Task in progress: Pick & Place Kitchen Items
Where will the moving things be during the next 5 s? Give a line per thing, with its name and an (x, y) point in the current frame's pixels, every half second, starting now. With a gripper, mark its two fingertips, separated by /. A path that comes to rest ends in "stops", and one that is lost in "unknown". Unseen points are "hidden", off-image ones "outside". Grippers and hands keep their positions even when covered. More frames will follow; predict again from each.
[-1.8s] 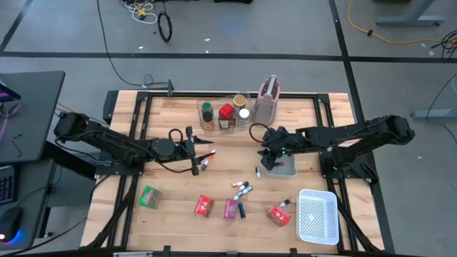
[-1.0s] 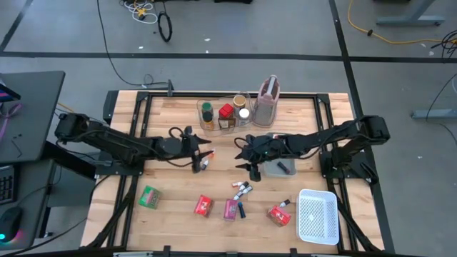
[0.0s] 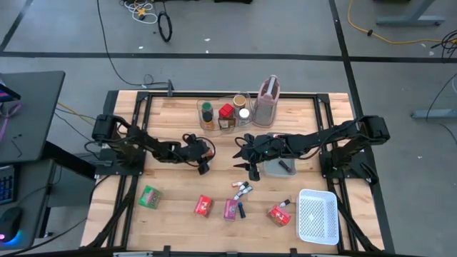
orange and white marker: (211, 153) (214, 152) (223, 151) (232, 156) (235, 157) (236, 156) hidden hidden hidden hidden (278, 159)
robot's left gripper: (209, 149)/(212, 156) (211, 151)/(213, 155) (222, 149)/(223, 153) (232, 156)/(232, 161) (232, 154)/(232, 159) (232, 153)/(232, 159) (229, 148)/(230, 156) (228, 148)/(229, 155) (225, 147)/(227, 155) (210, 164)/(210, 172) (207, 164)/(208, 175)
robot's right gripper: (234, 166)/(233, 158) (234, 166)/(233, 158) (231, 159)/(232, 151) (231, 159)/(232, 151) (232, 158)/(232, 154) (234, 160)/(234, 156) (255, 153)/(256, 149) (276, 157)/(279, 154) (268, 155)/(271, 148) (248, 144)/(251, 135) (248, 145)/(250, 136)

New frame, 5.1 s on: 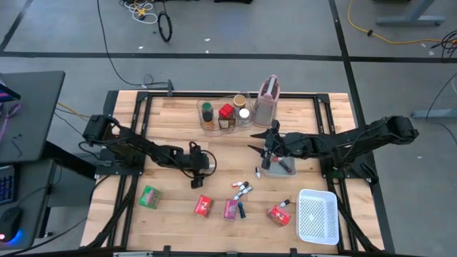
black and white marker: (209, 166) (219, 162) (229, 158) (239, 154) (241, 153) (242, 151) (243, 151) hidden hidden hidden hidden
robot's left gripper: (208, 164)/(209, 174) (209, 164)/(210, 168) (228, 152)/(229, 157) (241, 151)/(241, 157) (241, 146)/(241, 152) (240, 144)/(241, 150) (236, 140)/(238, 150) (235, 142)/(237, 152) (235, 142)/(237, 152) (237, 149)/(238, 159) (233, 158)/(233, 167)
robot's right gripper: (248, 145)/(250, 136) (248, 145)/(250, 136) (246, 147)/(248, 138) (239, 157)/(239, 148) (239, 153)/(240, 147) (239, 150)/(240, 146) (256, 152)/(257, 149) (284, 153)/(285, 150) (283, 153)/(286, 149) (276, 153)/(279, 146) (260, 154)/(261, 145)

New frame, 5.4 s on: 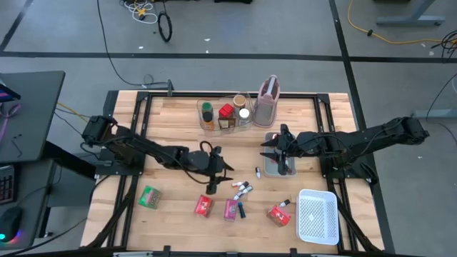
red and white marker: (237, 184) (237, 184) hidden (236, 185) hidden hidden hidden (258, 143) stops
red printed carton: (204, 206) (189, 204) (185, 204) stops
robot's left gripper: (233, 170)/(233, 179) (242, 176)/(240, 187) (238, 179)/(237, 189) (237, 177)/(236, 184) (243, 164)/(243, 168) (256, 142)/(257, 147) stops
robot's right gripper: (260, 153)/(261, 145) (259, 153)/(260, 145) (259, 153)/(260, 145) (259, 153)/(260, 145) (259, 153)/(260, 145) (260, 145)/(263, 140) stops

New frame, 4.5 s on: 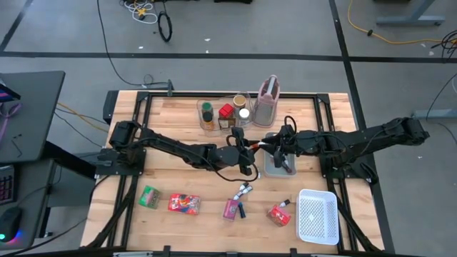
red and white marker: (257, 145) (257, 144) (261, 147) (274, 154) (276, 156) (275, 156) hidden hidden hidden hidden hidden
robot's left gripper: (258, 141)/(259, 146) (258, 141)/(259, 146) (256, 139)/(258, 148) (251, 154)/(253, 163) (251, 160)/(253, 169) (249, 166)/(251, 174) (244, 176)/(244, 185) (239, 176)/(240, 185) (241, 178)/(240, 186) (218, 154)/(218, 164) (207, 149)/(207, 159)
robot's right gripper: (259, 145)/(262, 140) (260, 144)/(261, 142) (265, 146)/(266, 144) (282, 153)/(284, 151) (285, 162)/(287, 159) (281, 160)/(284, 156) (274, 158)/(276, 153) (261, 154)/(262, 147) (254, 161)/(254, 154) (247, 168)/(247, 158) (246, 174)/(246, 164)

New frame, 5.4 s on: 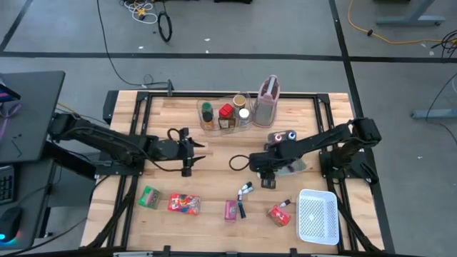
robot's right gripper: (264, 175)/(264, 166) (258, 170)/(262, 162) (254, 172)/(259, 167) (256, 172)/(262, 168) (255, 172)/(259, 169) (257, 174)/(260, 170) (259, 180)/(262, 173) (268, 179)/(271, 173) (266, 177)/(268, 173) (281, 162)/(283, 158) (293, 161)/(296, 158)

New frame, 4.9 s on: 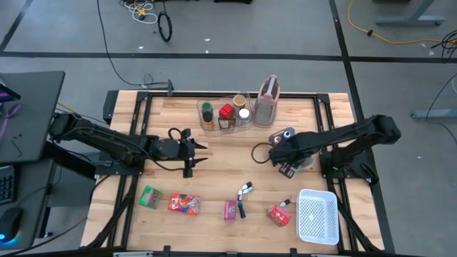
robot's left gripper: (207, 148)/(208, 158) (209, 146)/(210, 156) (212, 137)/(214, 147) stops
robot's right gripper: (293, 160)/(295, 156) (292, 163)/(296, 157) (291, 175)/(295, 168) (285, 201)/(286, 193) (284, 203)/(283, 193) (284, 206)/(282, 197) (291, 204)/(289, 195) (289, 203)/(287, 195) (286, 202)/(285, 193) stops

